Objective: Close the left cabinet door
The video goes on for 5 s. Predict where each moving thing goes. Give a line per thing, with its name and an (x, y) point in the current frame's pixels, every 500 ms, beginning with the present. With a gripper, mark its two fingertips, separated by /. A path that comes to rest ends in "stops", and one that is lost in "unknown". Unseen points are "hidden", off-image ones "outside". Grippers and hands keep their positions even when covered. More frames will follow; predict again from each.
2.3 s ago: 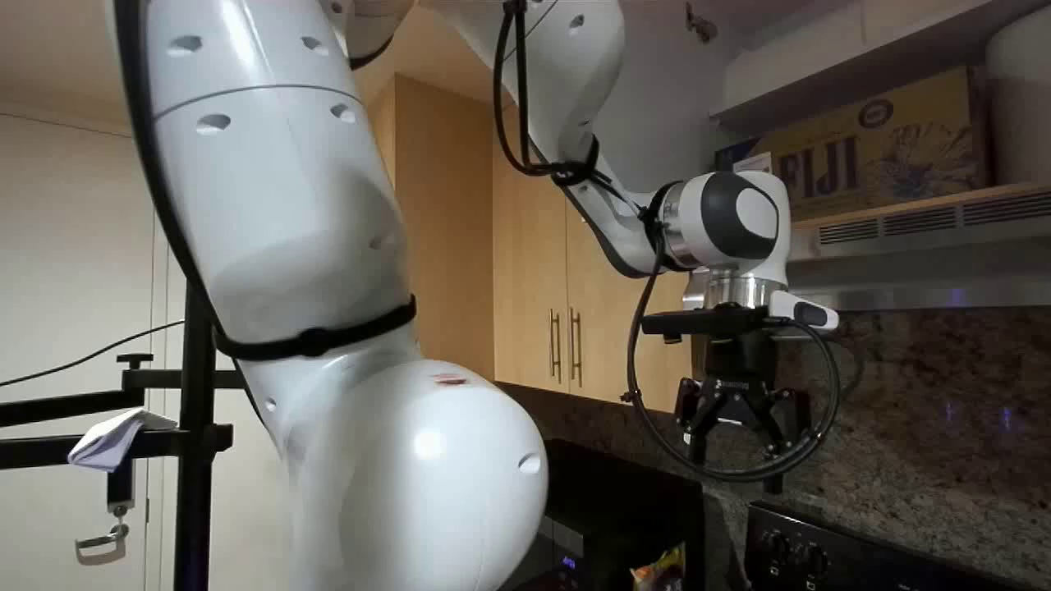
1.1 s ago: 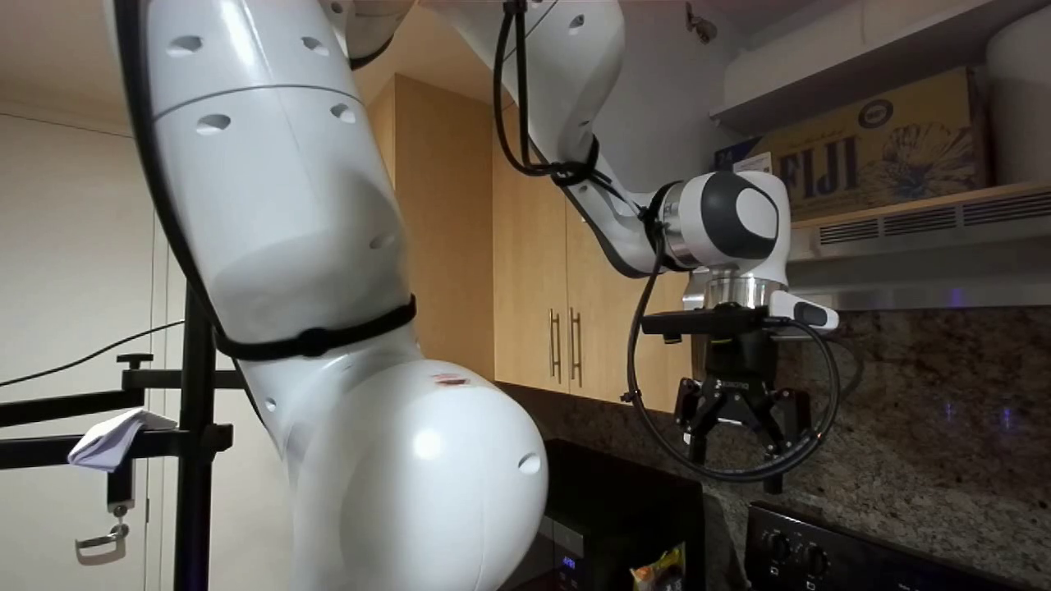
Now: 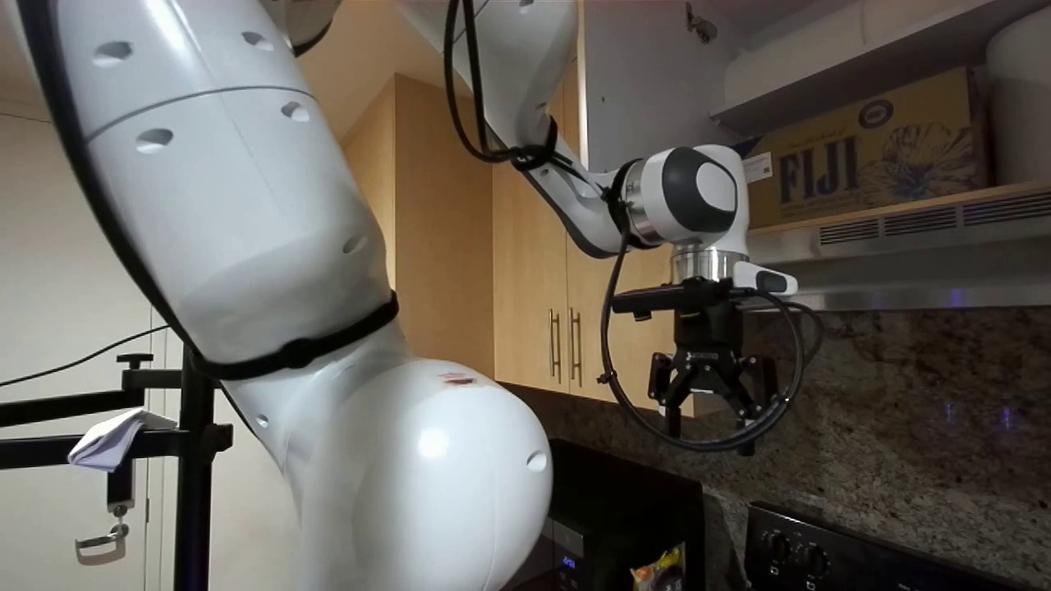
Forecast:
gripper: (743, 455)/(676, 440) (735, 400)/(669, 393) (723, 340)/(658, 342) (698, 281)/(631, 289) (640, 242)/(574, 257) (628, 237)/(562, 253) (607, 204)/(549, 229) (572, 159)/(521, 191) (569, 134)/(525, 165) (587, 127)/(546, 158) (605, 121)/(564, 151)

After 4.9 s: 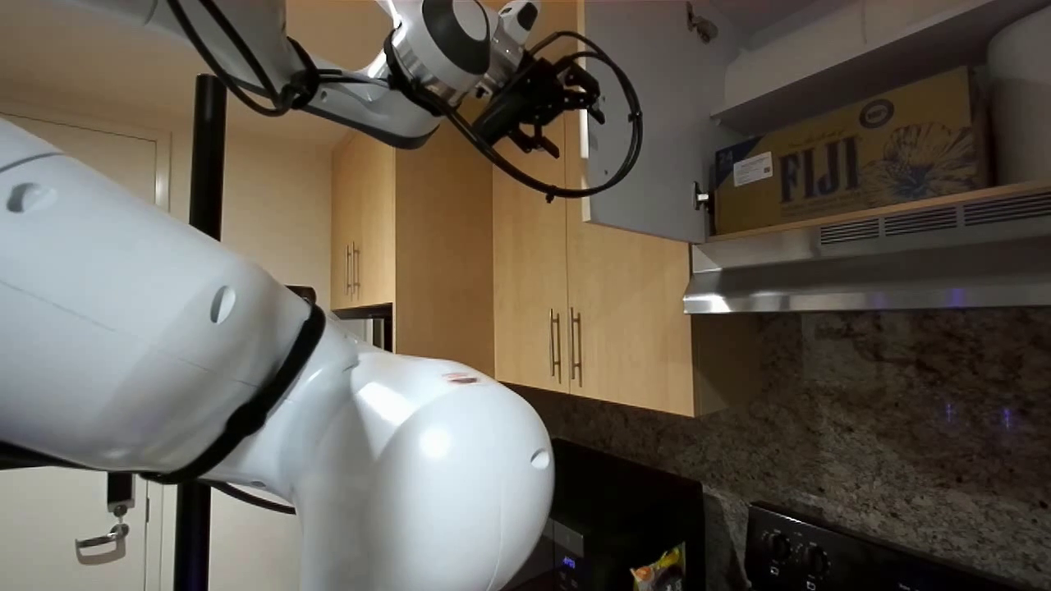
wooden cabinet door with metal handle: (650, 107) (650, 107) (653, 105) (658, 104) (665, 102) (674, 100) (678, 99) (679, 98) (688, 97) (701, 95) (716, 95)
gripper: (601, 121)/(559, 152) (621, 124)/(578, 152) (640, 125)/(595, 151) (650, 113)/(604, 140) (669, 107)/(620, 135) (688, 89)/(637, 119) (698, 79)/(645, 110) (698, 78)/(645, 109) (720, 70)/(667, 101) (751, 53)/(696, 85) (783, 40)/(724, 72)

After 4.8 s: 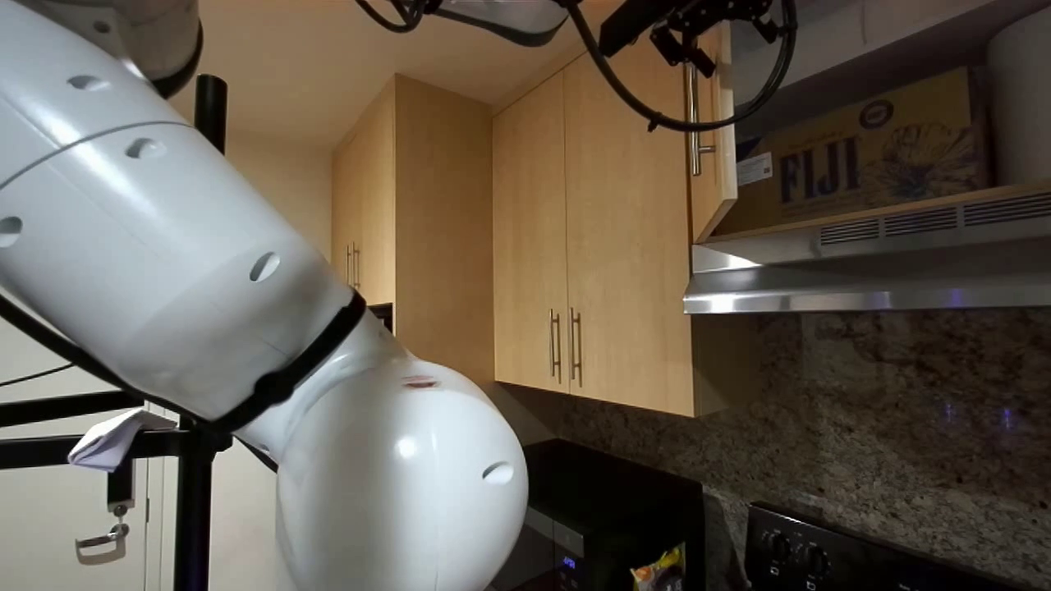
wooden cabinet door with metal handle: (711, 95) (723, 95) (728, 95) (731, 95) (742, 95) (759, 95) (768, 95) (776, 95) (783, 97) (790, 97) (794, 99)
gripper: (772, 38)/(714, 71) (799, 51)/(739, 81) (806, 59)/(745, 88) (813, 52)/(752, 81) (837, 56)/(773, 85) (868, 78)/(803, 104) (905, 51)/(837, 81) (915, 41)/(846, 71) (897, 6)/(829, 41) (881, 22)/(813, 55) (885, 84)/(806, 120)

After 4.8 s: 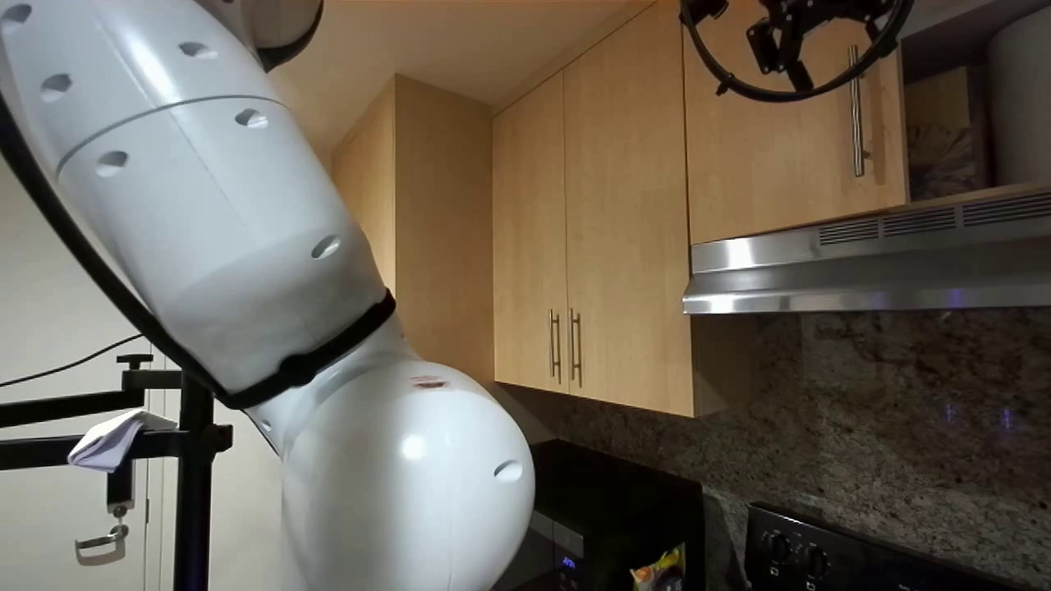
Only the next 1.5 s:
gripper: (887, 53)/(812, 89) (874, 136)/(790, 169) (871, 212)/(775, 232) (886, 265)/(782, 279)

